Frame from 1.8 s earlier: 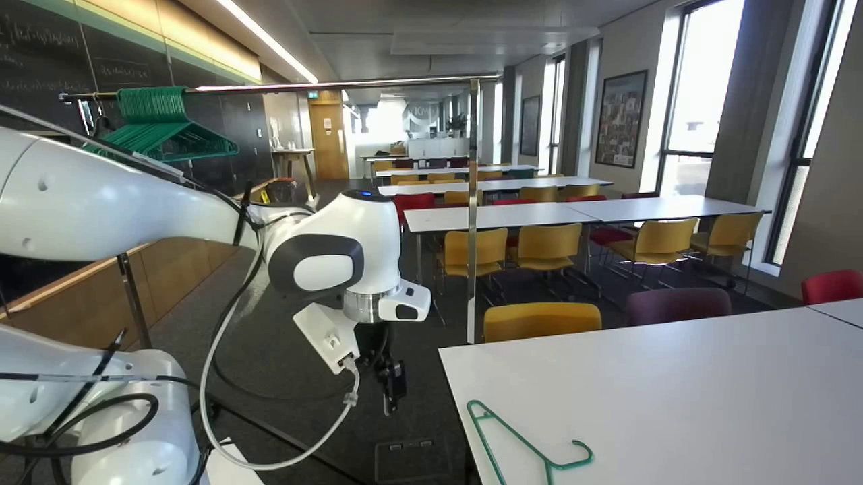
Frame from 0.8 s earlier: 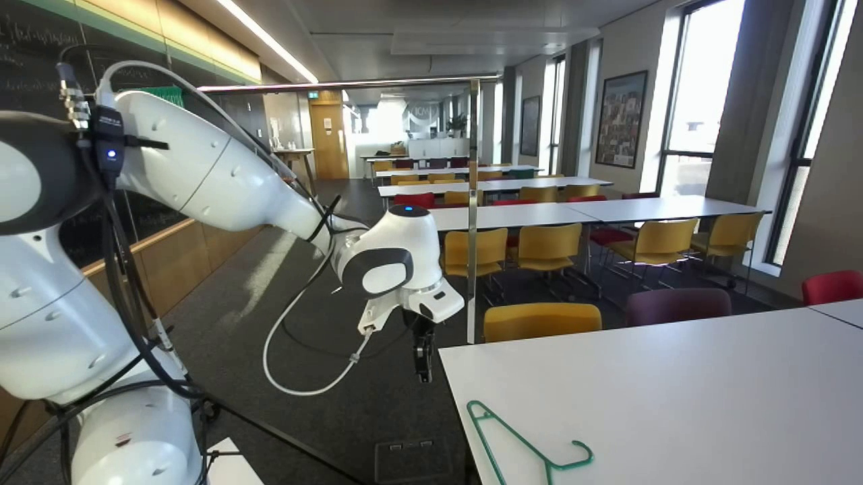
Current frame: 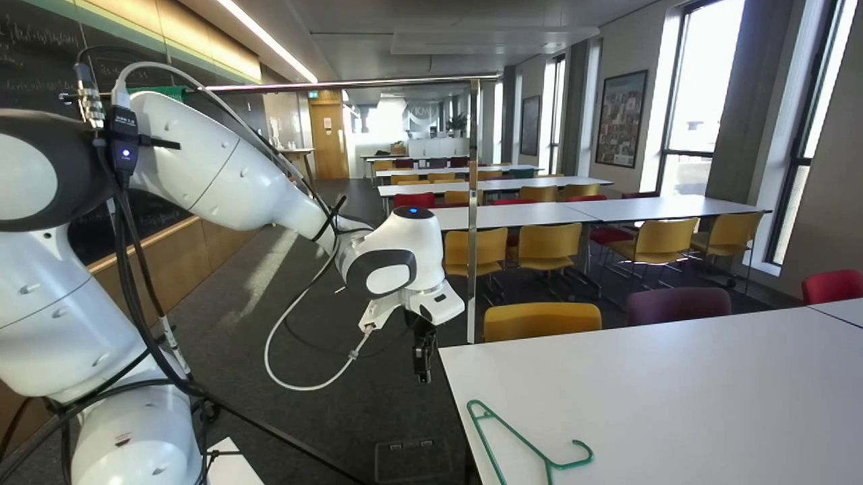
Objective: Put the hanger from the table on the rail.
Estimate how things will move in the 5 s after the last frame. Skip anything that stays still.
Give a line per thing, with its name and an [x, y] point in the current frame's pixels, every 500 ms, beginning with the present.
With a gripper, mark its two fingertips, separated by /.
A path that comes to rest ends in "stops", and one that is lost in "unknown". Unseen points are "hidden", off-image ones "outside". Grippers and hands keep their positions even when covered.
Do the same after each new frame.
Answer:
gripper: [428, 381]/[433, 350] [445, 403]/[463, 374] [469, 415]/[498, 392] [468, 415]/[499, 395] [479, 431]/[516, 419] [476, 451]/[512, 440] [477, 460]/[512, 449] [487, 471]/[507, 464] [499, 468]/[503, 467] stops

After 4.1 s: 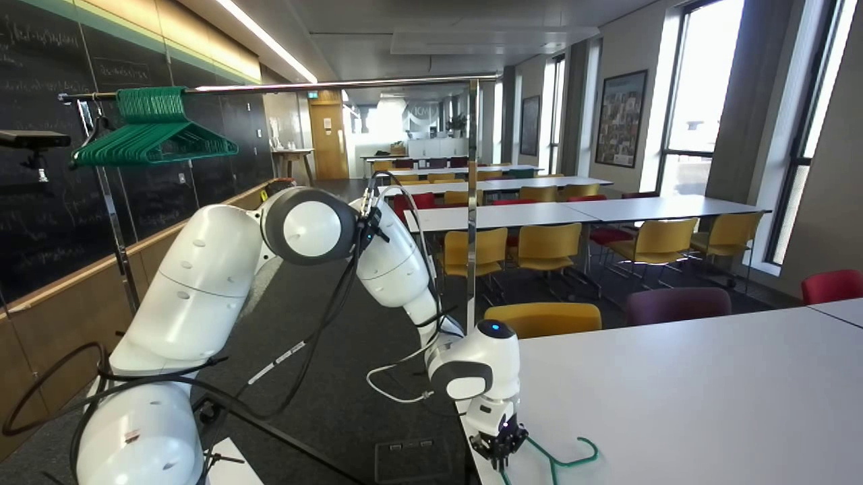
green plastic hanger: [531, 461] [526, 456] [521, 451] [520, 430] [528, 380] [535, 329] [540, 291] [541, 272] [542, 253] [515, 185] [481, 112]
gripper: [499, 468]/[503, 467] [502, 472]/[505, 471] [496, 469]/[500, 468] [476, 438]/[480, 436] [478, 405]/[481, 402] [498, 344]/[501, 341] [504, 292]/[506, 289] [491, 283]/[493, 279] [496, 279]/[498, 276] [502, 200]/[503, 197] [461, 136]/[460, 133]

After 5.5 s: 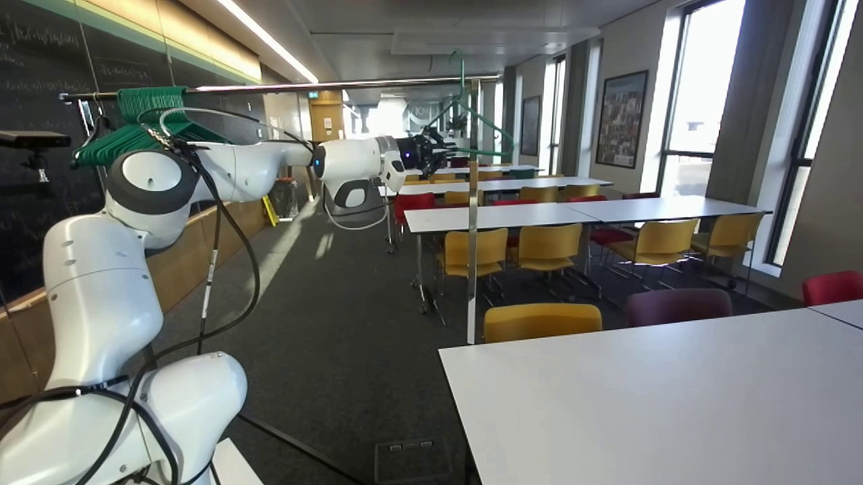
green plastic hanger: [468, 120] [461, 118] [454, 116] [449, 112] [451, 104] [452, 96] [459, 108] [458, 113] [452, 115] [452, 124] [445, 126]
gripper: [457, 148]/[457, 145] [462, 160]/[461, 157] [449, 161]/[448, 158] [454, 139]/[453, 135] [456, 126]/[455, 122] [456, 132]/[455, 128] [468, 160]/[467, 157] [460, 143]/[459, 140] [451, 144]/[451, 140] [452, 154]/[452, 150] [439, 159]/[438, 155]

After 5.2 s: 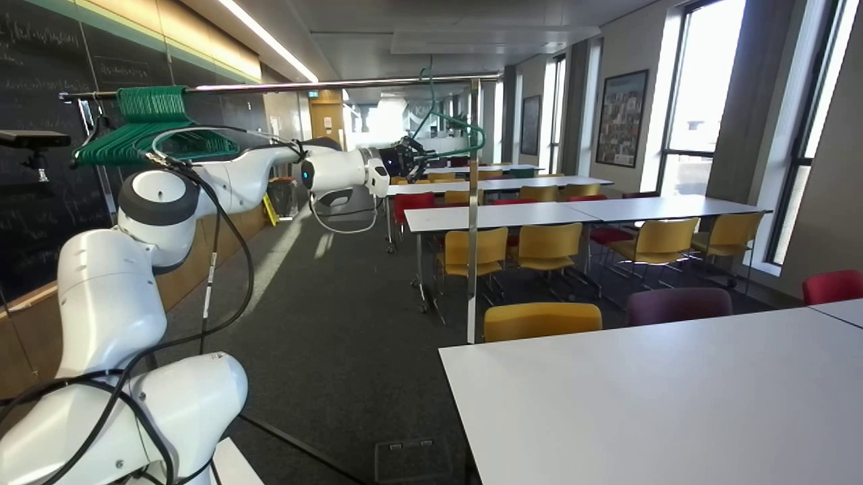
green plastic hanger: [442, 125] [444, 128] [458, 134] [444, 113] [442, 108] [446, 122] [454, 123] [469, 112] [444, 78] [432, 82] [431, 85]
gripper: [437, 157]/[437, 154] [438, 159]/[438, 156] [457, 167]/[456, 163] [443, 145]/[442, 142] [441, 136]/[440, 133] [448, 150]/[447, 147] [450, 151]/[449, 148] [467, 142]/[467, 138] [450, 111]/[449, 108] [438, 112]/[436, 108] [437, 121]/[436, 118]

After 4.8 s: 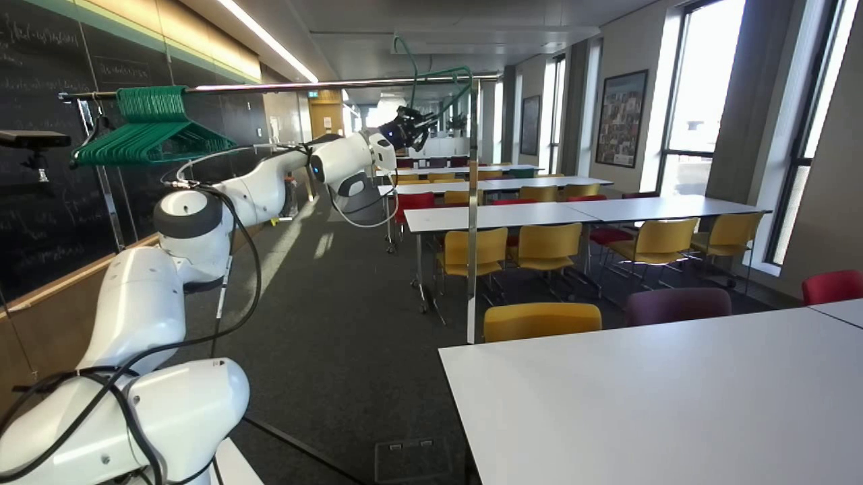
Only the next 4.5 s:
green plastic hanger: [431, 86] [430, 84] [430, 86] [432, 95] [435, 104] [424, 118] [416, 127] [416, 127] [408, 128] [405, 128]
gripper: [437, 118]/[436, 114] [441, 119]/[439, 117] [443, 113]/[441, 111] [446, 122]/[444, 120] [446, 133]/[444, 130] [440, 152]/[437, 139] [401, 159]/[398, 133] [371, 159]/[370, 133] [376, 164]/[381, 138] [394, 188]/[406, 163]

